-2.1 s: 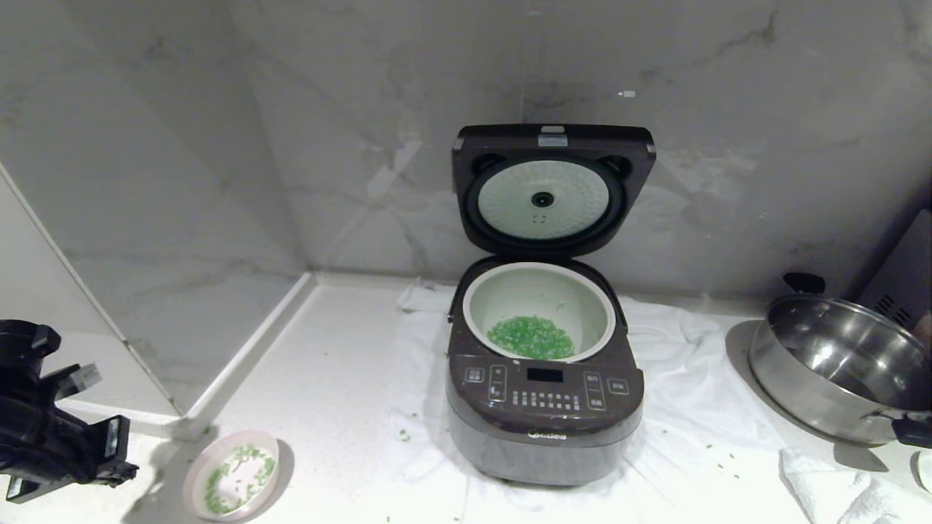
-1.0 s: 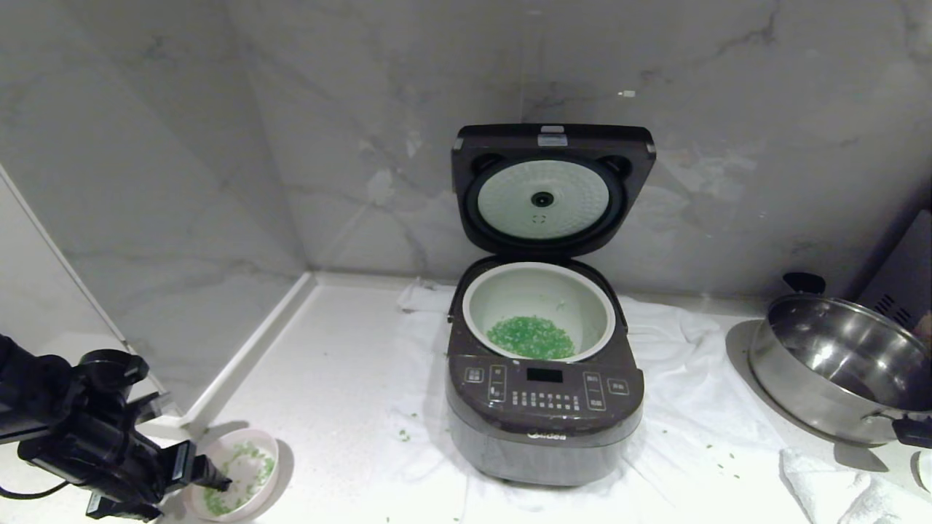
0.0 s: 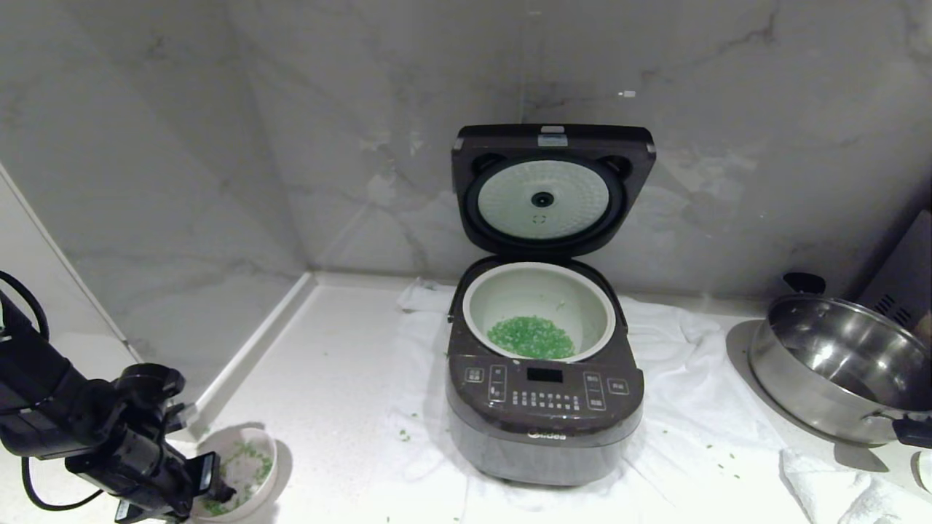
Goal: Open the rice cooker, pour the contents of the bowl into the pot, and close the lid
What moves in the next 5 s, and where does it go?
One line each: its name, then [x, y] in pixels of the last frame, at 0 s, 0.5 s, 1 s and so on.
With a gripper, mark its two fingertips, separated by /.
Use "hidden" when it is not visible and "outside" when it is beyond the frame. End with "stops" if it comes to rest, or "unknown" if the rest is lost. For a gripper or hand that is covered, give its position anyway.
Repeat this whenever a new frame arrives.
pink bowl: [233, 475] [237, 477] [243, 478] [254, 476] [265, 467] [282, 454] [300, 434] [318, 404] [328, 379] [343, 363] [354, 351]
robot's left gripper: [185, 518]/[227, 503] [205, 514]/[210, 513] [213, 508]/[218, 506] [220, 495]/[225, 494] [229, 484]/[234, 483] [248, 471]/[252, 470] [264, 452]/[268, 451] [281, 418]/[285, 417] [290, 394]/[294, 392] [306, 380]/[310, 378] [318, 368]/[322, 366]

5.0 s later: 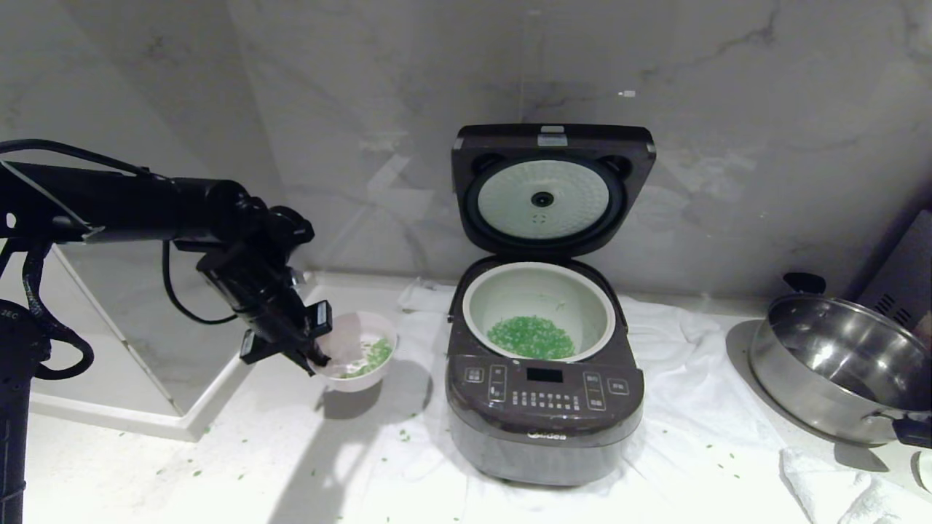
pink bowl: [354, 351] [368, 343] [383, 336] [394, 328] [390, 316] [392, 309] [411, 309] [432, 305] [457, 308] [481, 313] [505, 317]
robot's left gripper: [318, 368]/[322, 366] [330, 362]/[334, 360] [352, 354]/[356, 352] [363, 349]/[367, 347] [361, 336]/[364, 334] [362, 329]/[366, 327] [379, 327]/[383, 325] [401, 323]/[405, 321] [431, 326]/[434, 324] [463, 342]/[467, 341] [475, 351]/[479, 349]

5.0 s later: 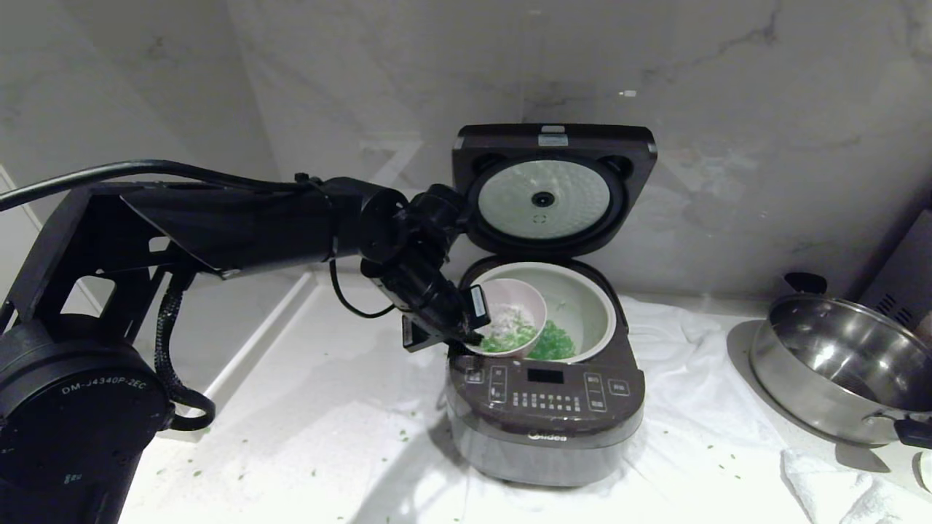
pink bowl: [505, 317] [516, 314] [526, 311] [527, 305] [528, 299] [532, 283] [549, 230] [559, 229] [553, 208] [553, 221] [551, 239]
robot's left gripper: [475, 351]/[479, 349] [492, 342]/[495, 340] [492, 335]/[496, 334] [487, 347]/[490, 345] [492, 344]/[495, 343] [504, 292]/[507, 290] [521, 244]/[524, 243] [533, 238]/[535, 236] [532, 234]/[534, 233] [533, 243]/[535, 242] [528, 268]/[530, 268]

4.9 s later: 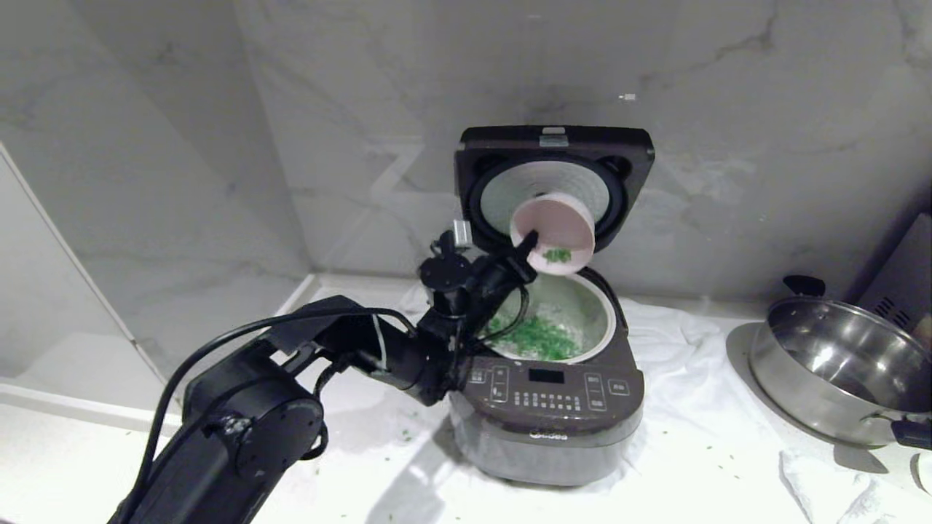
pink bowl: [553, 233] [533, 275] [496, 244] [437, 290] [336, 348] [241, 443] [197, 478] [149, 507] [142, 512] stops
rice cooker lid: [550, 191] [532, 186] [543, 188] stops
robot's left gripper: [531, 262]/[533, 261] [500, 271]/[502, 271] [476, 244]/[478, 243] [409, 293]/[412, 293] [308, 350]/[312, 349] [203, 460]/[207, 459] [164, 507]/[168, 505] outside outside outside/[137, 499] [54, 509]/[138, 464]

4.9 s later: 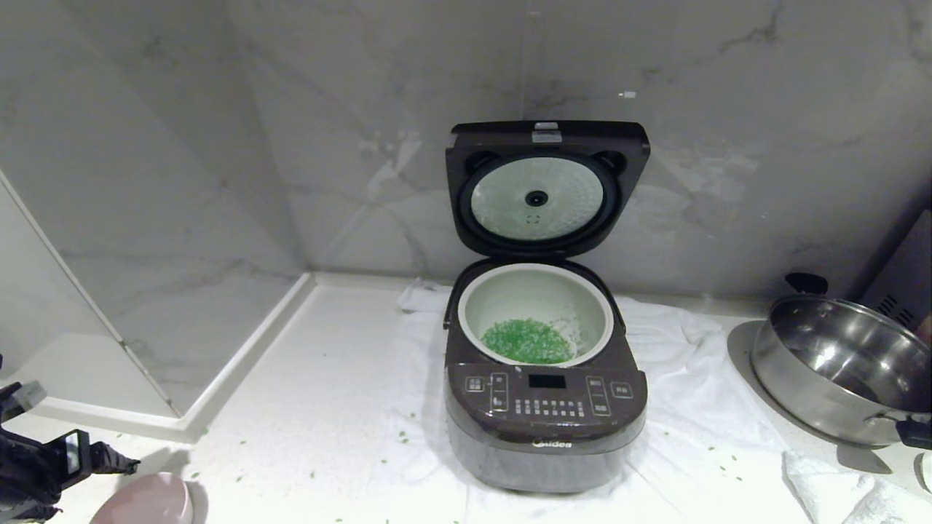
robot's left gripper: [54, 515]/[134, 470] [119, 469]/[169, 447] [176, 415]/[180, 414] [241, 337]/[244, 337] [326, 218]/[330, 217] [414, 85]/[418, 83] [485, 89]/[489, 87] [502, 118]/[505, 116] [489, 135]/[492, 133] [476, 135]/[480, 133] [455, 107]/[459, 105]
robot's right gripper: outside outside outside outside outside outside outside outside [885, 34]/[887, 35] outside [695, 69]/[696, 69]

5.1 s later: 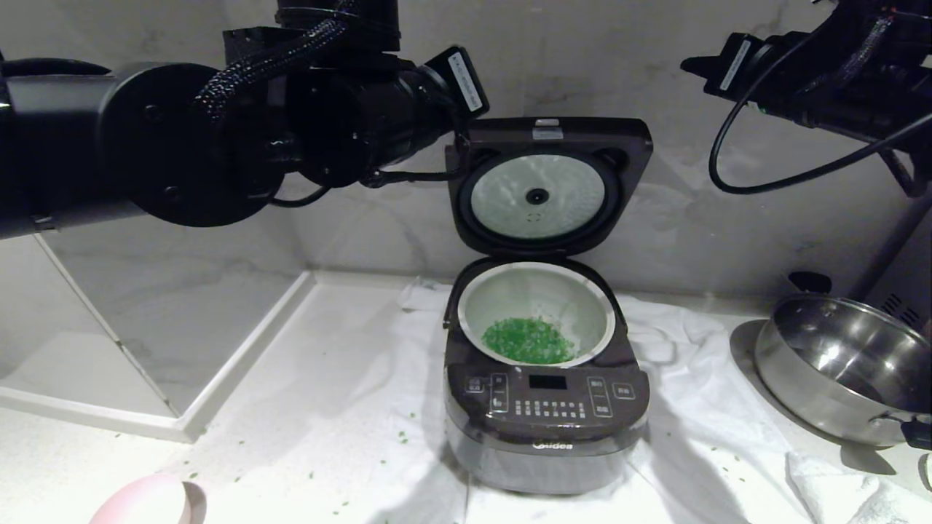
rice cooker lid: [546, 185] [546, 185] [543, 188] [539, 190] [545, 186] [546, 185] [546, 186] [542, 197] [538, 207] [542, 227] [548, 250]
robot's left gripper: [449, 105]/[453, 103] [420, 93]/[424, 90] [410, 88]/[414, 86] [413, 91]/[417, 88] [445, 83]/[449, 80] [459, 108]/[463, 106] [448, 115]/[451, 113] [435, 102]/[439, 99] [431, 97]/[435, 94] [456, 123]/[460, 122] [473, 208]/[476, 207]
robot's right gripper: [685, 68]/[687, 68] [648, 91]/[648, 92] [646, 126]/[646, 126] [640, 144]/[640, 145] [632, 194]/[633, 195] [653, 128]/[653, 129] [649, 99]/[650, 99] [623, 113]/[624, 113] [604, 150]/[605, 150] [621, 231]/[622, 231] [632, 238]/[633, 238]

